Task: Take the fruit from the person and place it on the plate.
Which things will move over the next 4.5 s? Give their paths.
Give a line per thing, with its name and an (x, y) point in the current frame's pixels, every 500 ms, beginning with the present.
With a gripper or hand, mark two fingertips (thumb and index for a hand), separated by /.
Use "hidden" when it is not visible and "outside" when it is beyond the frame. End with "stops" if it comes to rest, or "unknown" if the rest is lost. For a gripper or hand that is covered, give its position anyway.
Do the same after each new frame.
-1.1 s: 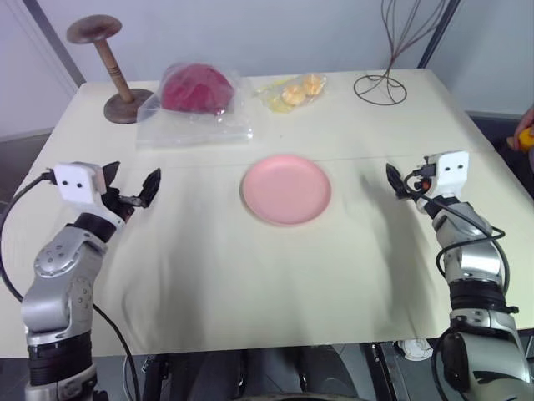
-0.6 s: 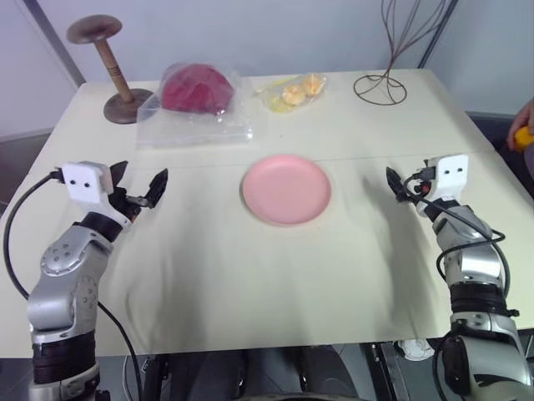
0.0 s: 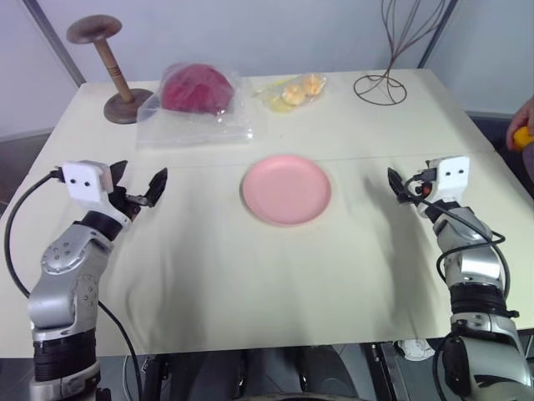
orange-yellow fruit piece: (526, 139) (410, 85) (264, 105) (264, 103) (270, 106) (268, 108) (262, 112) (263, 125) (284, 165) (290, 180)
left gripper: (127, 160)/(166, 167) (127, 160)/(166, 167) (124, 148)/(164, 158) (138, 144)/(176, 157) (186, 136)/(219, 155) (232, 105)/(263, 130) (250, 104)/(280, 129) (256, 120)/(278, 139) (278, 151)/(297, 169) (285, 152)/(308, 173)
right gripper: (389, 167)/(426, 160) (389, 169)/(426, 162) (388, 172)/(426, 165) (383, 184)/(411, 167) (370, 187)/(391, 157) (356, 165)/(377, 135) (357, 170)/(379, 142) (359, 171)/(381, 143) (358, 178)/(382, 152) (359, 182)/(382, 157)
person's hand: (530, 132)/(510, 148) (414, 69)/(389, 89) (265, 89)/(275, 122) (266, 87)/(275, 122) (272, 89)/(281, 126) (270, 90)/(281, 127) (273, 100)/(287, 127) (356, 131)/(367, 142) (503, 149)/(506, 160) outside

